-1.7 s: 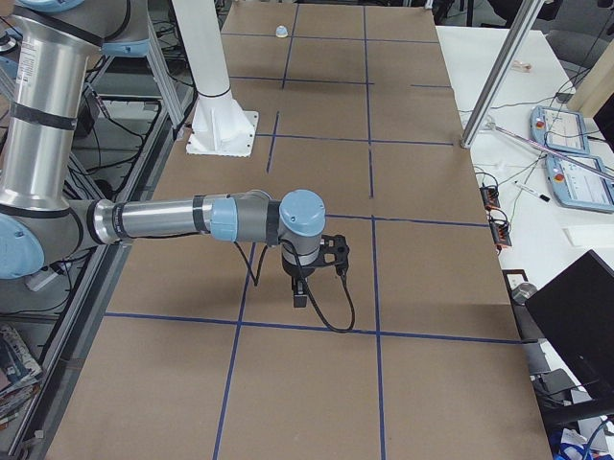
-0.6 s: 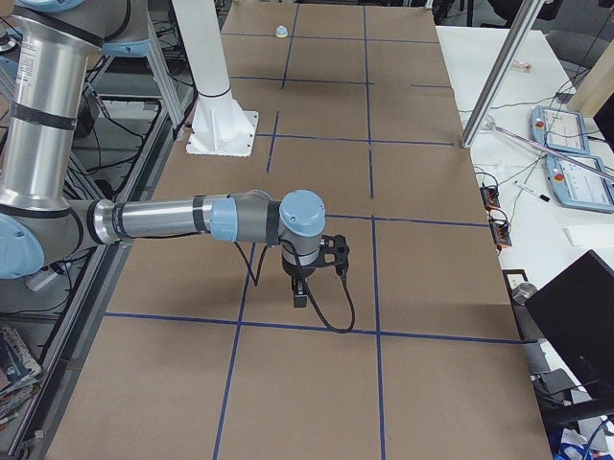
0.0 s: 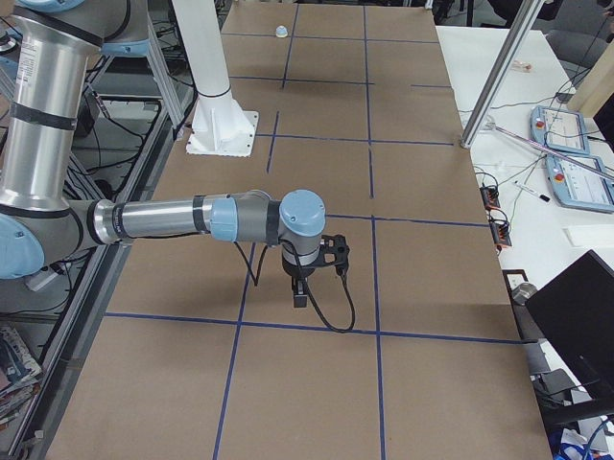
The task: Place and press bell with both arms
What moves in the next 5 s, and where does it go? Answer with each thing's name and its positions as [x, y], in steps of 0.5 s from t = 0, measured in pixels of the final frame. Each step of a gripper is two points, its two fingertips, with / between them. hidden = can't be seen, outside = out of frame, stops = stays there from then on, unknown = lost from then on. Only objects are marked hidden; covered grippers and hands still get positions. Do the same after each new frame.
small blue and white bell: [281, 32] [281, 32] [281, 32] [281, 32] [281, 32] [281, 32] [282, 32] [289, 29] [304, 28] [321, 39] [328, 60]
robot's left gripper: [322, 1]/[316, 8] [310, 13]/[304, 20] [296, 28]/[290, 35] [289, 31]/[282, 38] [285, 30]/[279, 37] [284, 31]/[278, 38] [283, 34]/[279, 40] [288, 33]/[283, 38] [304, 31]/[300, 35] [321, 40]/[318, 44] [334, 58]/[332, 63]

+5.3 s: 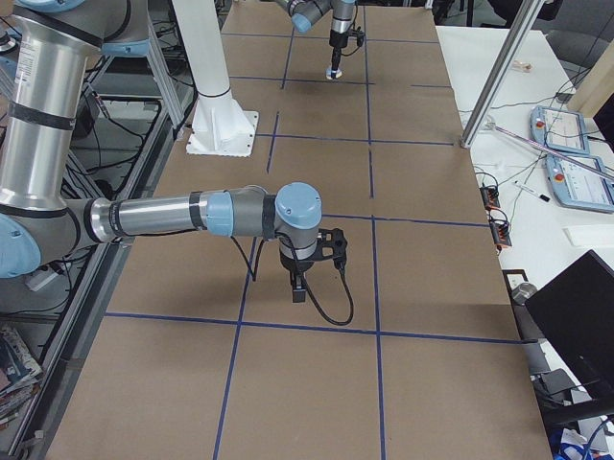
small blue and white bell: [333, 73] [349, 102] [365, 131] [366, 133] stops
robot's left gripper: [333, 75]/[333, 80] [350, 107]/[352, 116] [363, 128]/[366, 137] [363, 128]/[367, 140] [364, 126]/[369, 139] [369, 105]/[371, 118] [355, 65]/[353, 76] [348, 23]/[344, 33] outside/[333, 1] outside outside

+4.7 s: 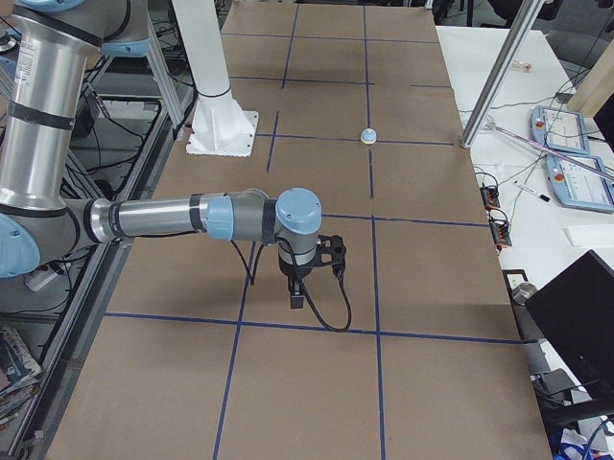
robot's right gripper: [295, 270]/[296, 303] [295, 270]/[296, 303] [295, 270]/[296, 303] [295, 270]/[296, 303] [295, 270]/[296, 302] [311, 251]/[316, 282] [343, 184]/[349, 208] [355, 133]/[357, 151] [372, 113]/[372, 127] [370, 122]/[369, 129] [369, 128]/[369, 128]

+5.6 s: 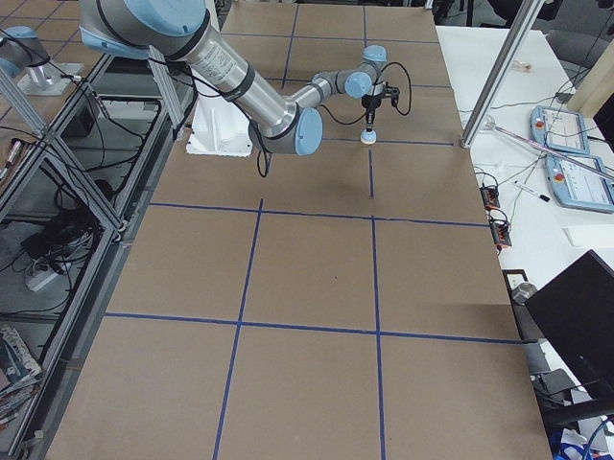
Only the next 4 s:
robot's right gripper: [368, 132]/[368, 132] [369, 127]/[369, 127] [374, 121]/[374, 122] [385, 132]/[385, 143] [383, 169]/[389, 187] [361, 206]/[371, 229] [336, 251]/[346, 278] [310, 285]/[314, 315] [305, 289]/[308, 320]

